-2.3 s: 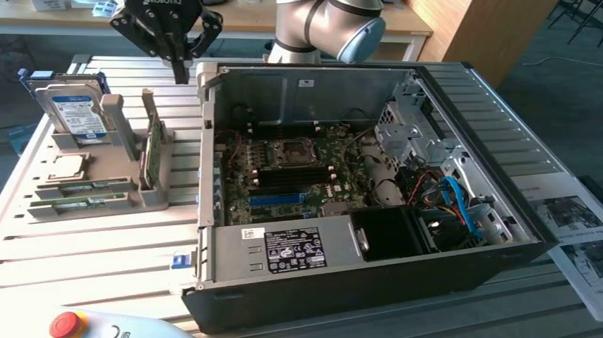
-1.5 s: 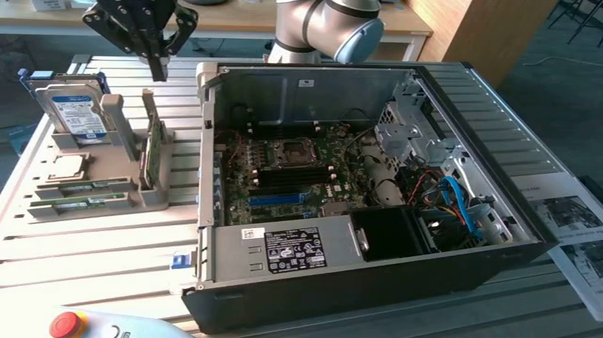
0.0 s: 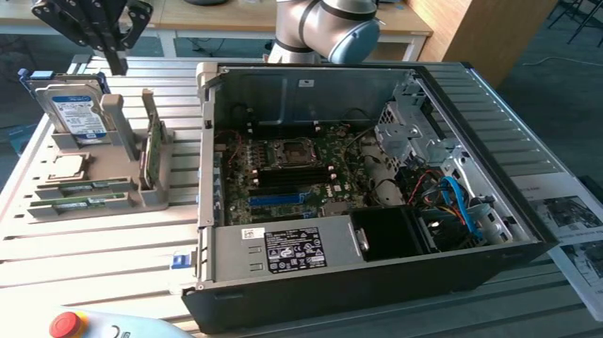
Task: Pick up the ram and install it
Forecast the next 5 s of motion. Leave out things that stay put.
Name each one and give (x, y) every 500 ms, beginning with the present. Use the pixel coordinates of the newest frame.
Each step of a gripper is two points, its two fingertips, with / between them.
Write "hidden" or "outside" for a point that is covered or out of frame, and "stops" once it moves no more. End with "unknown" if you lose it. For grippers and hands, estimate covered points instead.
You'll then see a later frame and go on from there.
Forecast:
gripper: (124, 72)/(124, 72) (111, 70)/(111, 70) (97, 68)/(97, 68) (84, 66)/(83, 66) (70, 65)/(70, 65) (66, 64)/(65, 64) (65, 64)/(65, 64) (65, 65)/(65, 65) (63, 70)/(62, 70) (60, 75)/(60, 75) (60, 77)/(59, 76)

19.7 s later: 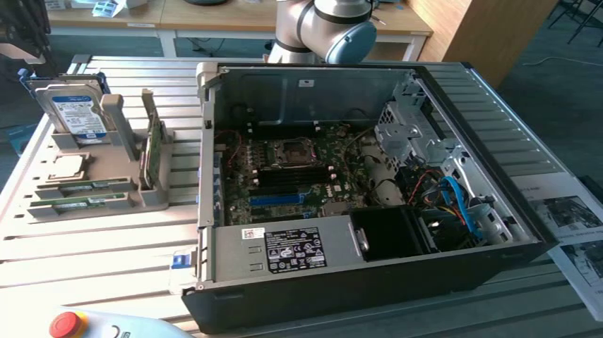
gripper: (54, 75)/(54, 76) (55, 76)/(55, 76) (57, 80)/(57, 81) (60, 86)/(60, 86) (62, 91)/(62, 91) (64, 96)/(64, 97) (67, 101)/(66, 101) (68, 106)/(68, 106) (70, 111)/(70, 111) (72, 115)/(72, 116) (73, 119)/(73, 119)

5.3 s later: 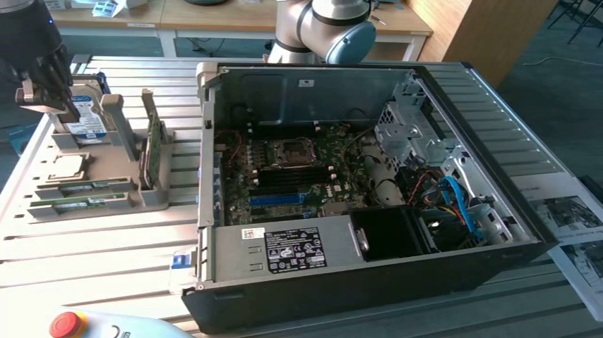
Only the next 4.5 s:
gripper: (73, 119)/(73, 119) (73, 119)/(73, 119) (73, 120)/(73, 120) (72, 122)/(72, 122) (71, 126)/(71, 126) (69, 130)/(69, 130) (68, 133)/(68, 134) (67, 137)/(67, 137) (65, 140)/(65, 141) (64, 144)/(64, 144)

